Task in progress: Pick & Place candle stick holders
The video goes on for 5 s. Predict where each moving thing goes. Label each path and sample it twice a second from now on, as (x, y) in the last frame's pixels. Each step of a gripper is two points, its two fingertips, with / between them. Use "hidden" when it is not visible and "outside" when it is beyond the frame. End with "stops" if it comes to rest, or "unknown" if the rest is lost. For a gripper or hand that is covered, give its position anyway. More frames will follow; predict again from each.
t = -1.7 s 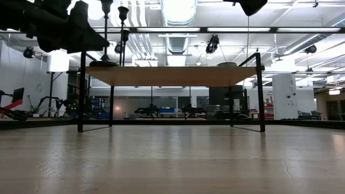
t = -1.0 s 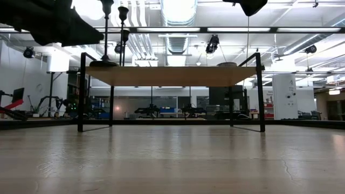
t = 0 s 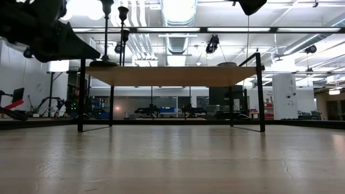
round patterned candle holder: hidden hidden hidden hidden hidden hidden hidden hidden hidden (18, 86) (76, 60)
robot's left gripper: (98, 52)/(98, 52) (99, 58)/(99, 58) (100, 58)/(100, 58) (41, 80)/(39, 77) outside outside outside outside outside (12, 98)/(12, 98) (83, 63)/(83, 63)
robot's right gripper: outside outside outside/(216, 0) outside/(217, 1) outside/(216, 0) outside/(216, 0) outside/(216, 0) outside outside outside outside/(207, 14)

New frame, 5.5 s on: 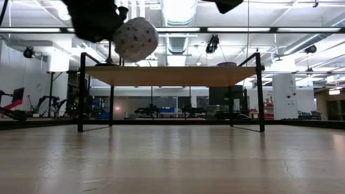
round patterned candle holder: (135, 39) (163, 24) (167, 45) (170, 66) (176, 71) (184, 64) (192, 58) (195, 85) (198, 112) (200, 128) (200, 128)
robot's left gripper: (132, 42)/(132, 42) (153, 26)/(153, 26) outside (149, 57)/(149, 57) (176, 55)/(176, 55) (180, 57)/(180, 57) (181, 53)/(181, 53) (173, 83)/(173, 83) (170, 63)/(171, 63) (158, 62)/(162, 54) outside
robot's right gripper: outside/(194, 3) (236, 7)/(213, 26) (239, 15)/(215, 31) outside/(208, 4) (236, 18)/(213, 28) (219, 27)/(200, 33) (209, 35)/(195, 39) (211, 44)/(199, 48) (223, 93)/(212, 93) (221, 101)/(211, 100) (218, 103)/(208, 102)

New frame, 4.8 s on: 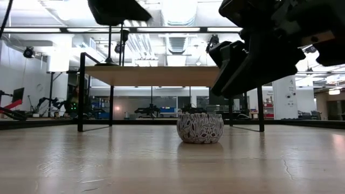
round patterned candle holder: (200, 128) (200, 128) (203, 129) (202, 124) (204, 94) (206, 64) (211, 39) (225, 39) (226, 48) (233, 60) (233, 59)
robot's left gripper: (147, 17)/outside outside (81, 4)/outside (69, 26)/(50, 13) (62, 27)/(42, 15) (56, 24)/(38, 12) (56, 30)/(38, 20) stops
robot's right gripper: (218, 102)/(209, 101) (212, 108)/(203, 106) (205, 131)/(198, 127) (202, 128)/(201, 128) (204, 121)/(204, 121) (214, 74)/(214, 74) (211, 33)/(211, 33) (227, 36)/(227, 36) (229, 41)/(229, 41) (233, 58)/(233, 58) (234, 53)/(234, 53)

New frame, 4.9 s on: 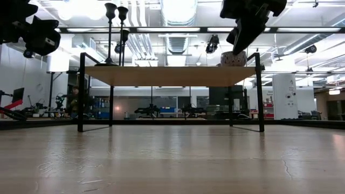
robot's left gripper: (56, 30)/(38, 19) (56, 30)/(38, 19) (56, 30)/(38, 19) (56, 30)/(38, 19) (56, 30)/(38, 19) (68, 26)/(57, 20) (63, 23)/(50, 18) stops
robot's right gripper: (234, 55)/(234, 55) (235, 51)/(234, 54) (238, 30)/(235, 34) (263, 14)/(262, 14) (272, 39)/(272, 39) (281, 52)/(281, 52) (270, 53)/(270, 53) stops

